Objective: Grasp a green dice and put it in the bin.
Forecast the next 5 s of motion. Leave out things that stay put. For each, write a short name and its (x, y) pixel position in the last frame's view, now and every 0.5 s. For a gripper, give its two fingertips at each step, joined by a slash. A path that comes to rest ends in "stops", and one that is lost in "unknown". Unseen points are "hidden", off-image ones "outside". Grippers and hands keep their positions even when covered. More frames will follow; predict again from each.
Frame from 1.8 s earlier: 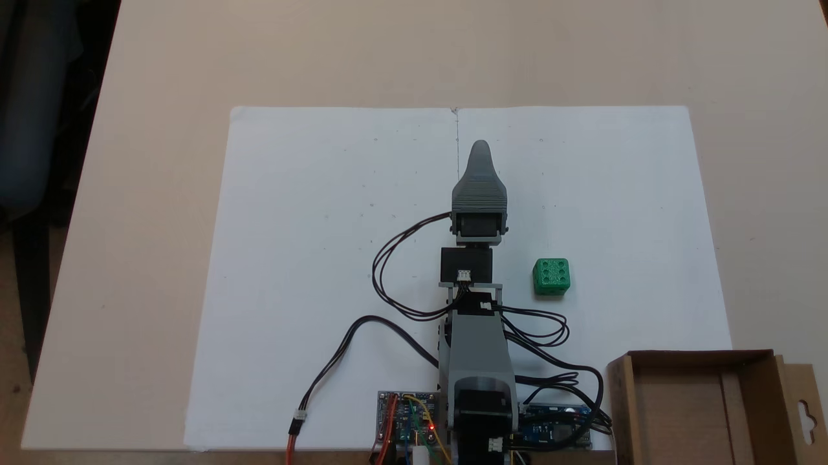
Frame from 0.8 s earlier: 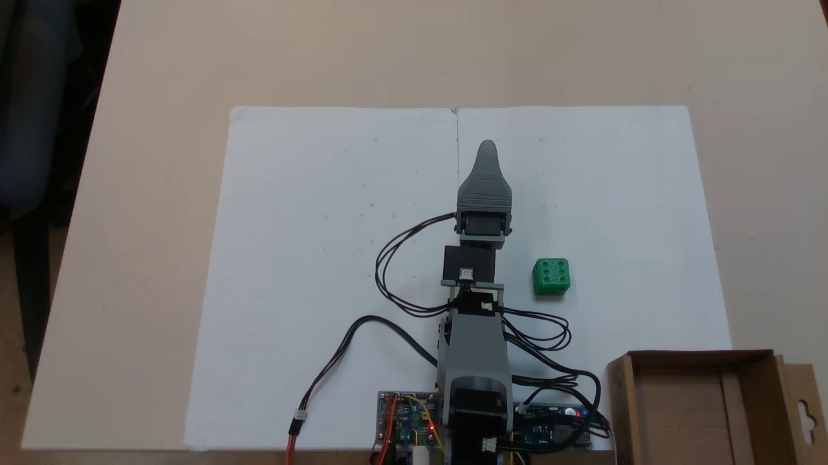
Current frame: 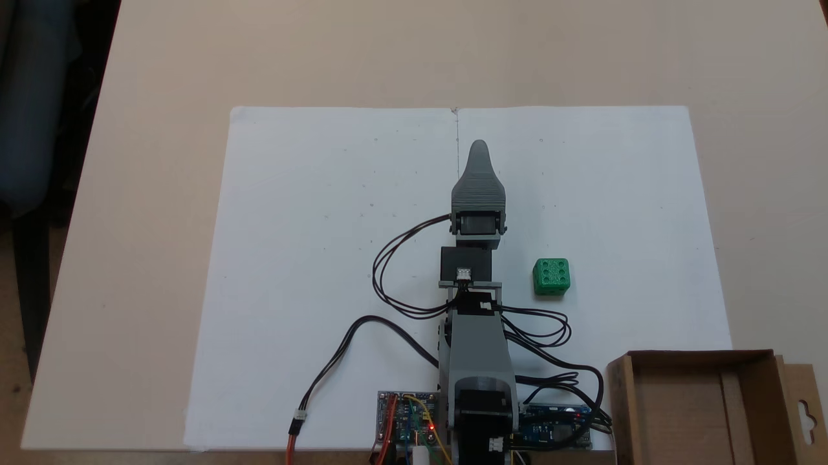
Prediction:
gripper: (477, 147)/(473, 155) (466, 141)/(464, 169) (464, 144)/(463, 187) (478, 162)/(475, 209) (498, 136)/(498, 184) (515, 178)/(519, 226) (527, 188)/(529, 236) (565, 194)/(563, 241) (580, 213)/(582, 262) (571, 221)/(575, 267) (568, 222)/(569, 267)

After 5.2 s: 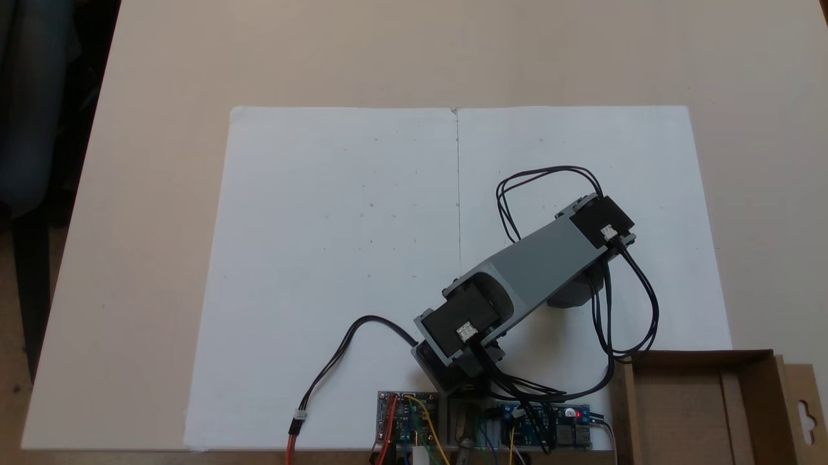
gripper: (571, 222)/(569, 267) (568, 222)/(566, 267) (569, 221)/(567, 265) (563, 224)/(562, 268) (560, 228)/(558, 272) (569, 220)/(568, 264) (563, 222)/(562, 266) (562, 224)/(561, 267) (564, 234)/(563, 269) (562, 250)/(561, 271) (579, 219)/(576, 241)

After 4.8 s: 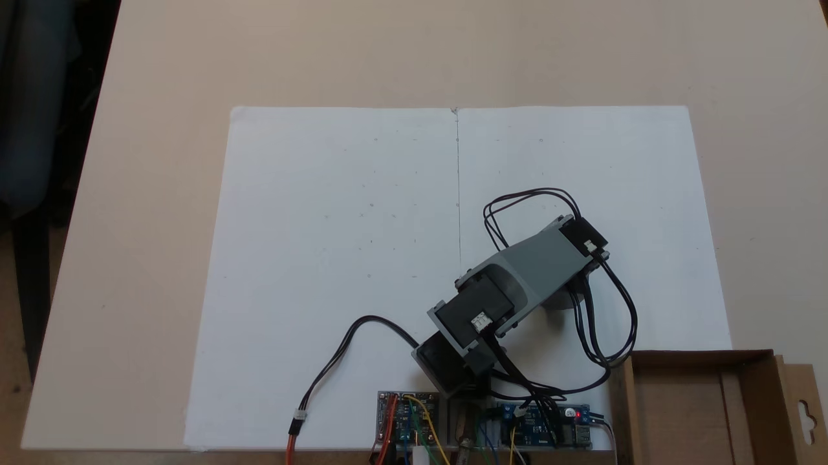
gripper: (562, 248)/(562, 269) (617, 186)/(608, 209) (742, 268)/(714, 281) (767, 368)/(734, 371) (799, 415)/(763, 414) outside/(801, 327) (714, 32)/(678, 80) (510, 17)/(501, 68) (470, 77)/(466, 118) (467, 134)/(463, 166) (471, 146)/(466, 166)

